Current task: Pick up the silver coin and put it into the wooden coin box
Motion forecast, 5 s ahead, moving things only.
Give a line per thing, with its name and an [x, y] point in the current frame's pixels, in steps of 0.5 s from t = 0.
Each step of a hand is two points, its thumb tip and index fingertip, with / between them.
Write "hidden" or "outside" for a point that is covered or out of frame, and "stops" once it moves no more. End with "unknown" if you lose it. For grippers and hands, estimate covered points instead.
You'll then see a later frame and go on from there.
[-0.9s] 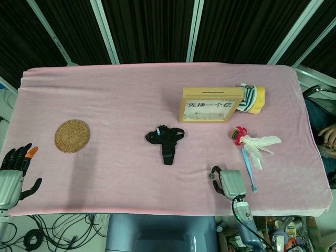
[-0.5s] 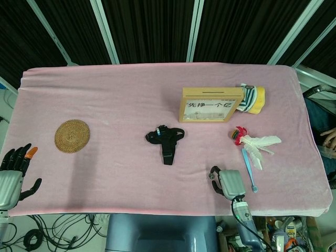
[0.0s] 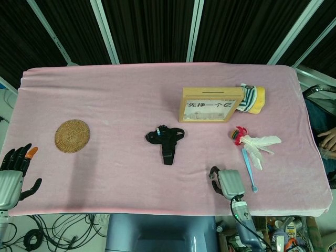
silver coin: [212, 176] [212, 176] [212, 176] [212, 176] [212, 176] [212, 177] [212, 177] [212, 172] [218, 147] [220, 113] [217, 90]
right robot hand: [213, 181]/[211, 175] [214, 182]/[211, 175] [214, 181]/[212, 174] [213, 181]/[211, 175] [213, 180]/[211, 175] [212, 179]/[211, 175] [212, 178]/[212, 175] [211, 173]/[211, 171] [218, 149]/[218, 146] [220, 114]/[220, 111] [217, 91]/[217, 88]

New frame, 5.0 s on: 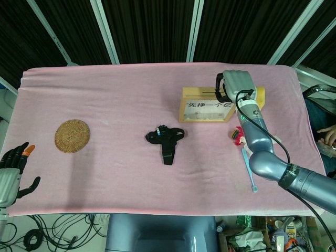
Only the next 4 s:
right robot hand: [217, 91]/[217, 88] [216, 92]/[216, 89] [217, 93]/[217, 90] [218, 92]/[218, 89] [219, 92]/[219, 90] [221, 92]/[221, 90] [222, 92]/[221, 89] [224, 93]/[222, 87] [226, 94]/[223, 85]

